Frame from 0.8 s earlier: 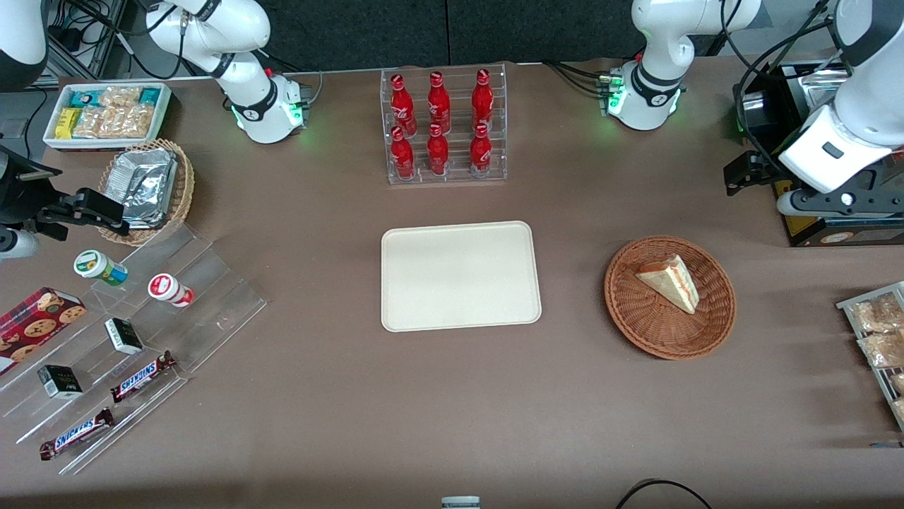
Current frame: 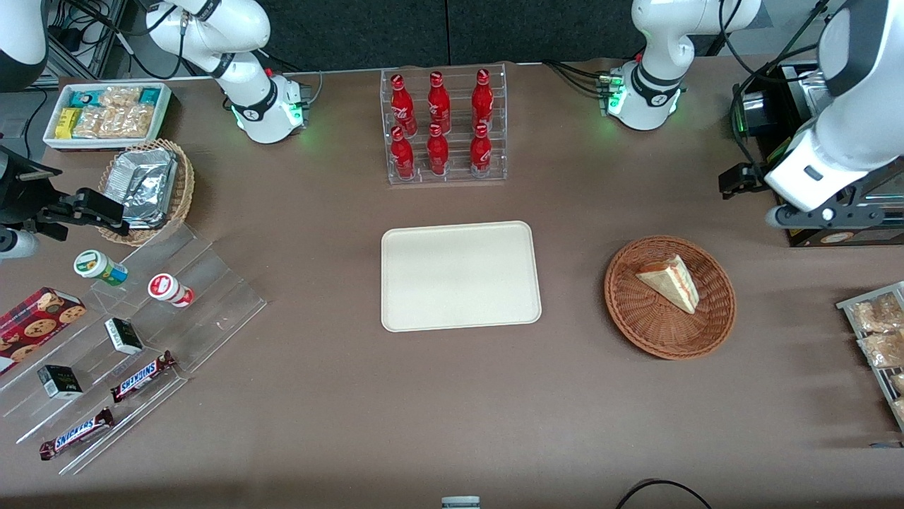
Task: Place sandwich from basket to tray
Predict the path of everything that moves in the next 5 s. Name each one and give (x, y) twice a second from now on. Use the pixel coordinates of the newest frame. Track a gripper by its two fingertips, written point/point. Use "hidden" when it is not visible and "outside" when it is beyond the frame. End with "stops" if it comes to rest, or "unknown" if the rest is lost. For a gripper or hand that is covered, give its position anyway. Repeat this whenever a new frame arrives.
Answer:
triangular sandwich: (672, 281) (672, 281) (672, 281) (672, 281) (672, 281) (673, 279) (663, 276) (623, 272) (583, 267) (535, 266) (481, 266)
gripper: (726, 195)/(781, 195) (698, 242)/(742, 225) (675, 274)/(707, 249) (666, 279)/(694, 253) (666, 287)/(692, 261) (662, 285)/(685, 259) (666, 271)/(677, 258) (660, 265)/(666, 259) (586, 253)/(594, 249) (513, 245)/(521, 243) (477, 251)/(485, 251)

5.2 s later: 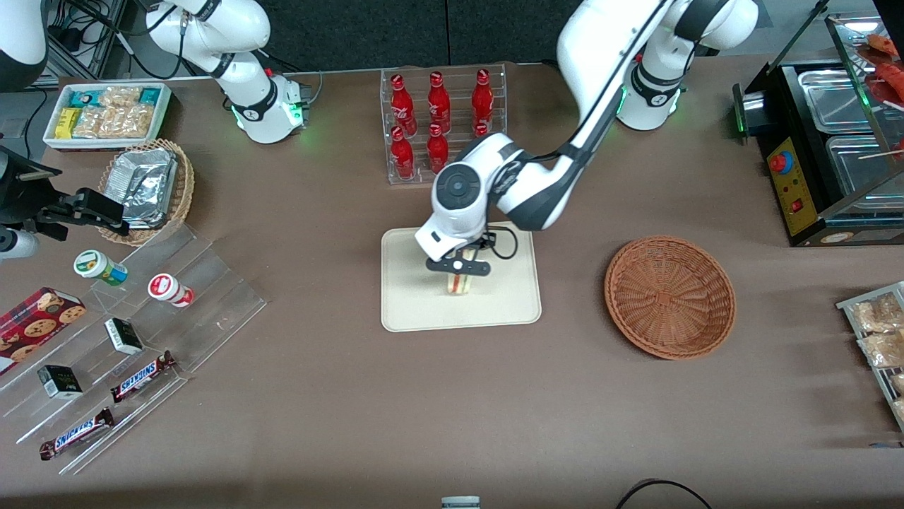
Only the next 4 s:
gripper: (461, 249)/(469, 249) (453, 254)/(461, 254) (455, 257)/(462, 257) (449, 257)/(469, 257) (439, 257)/(476, 257) (435, 257)/(475, 255) (493, 271)/(537, 262) (575, 285)/(622, 274) (668, 234)/(720, 234)

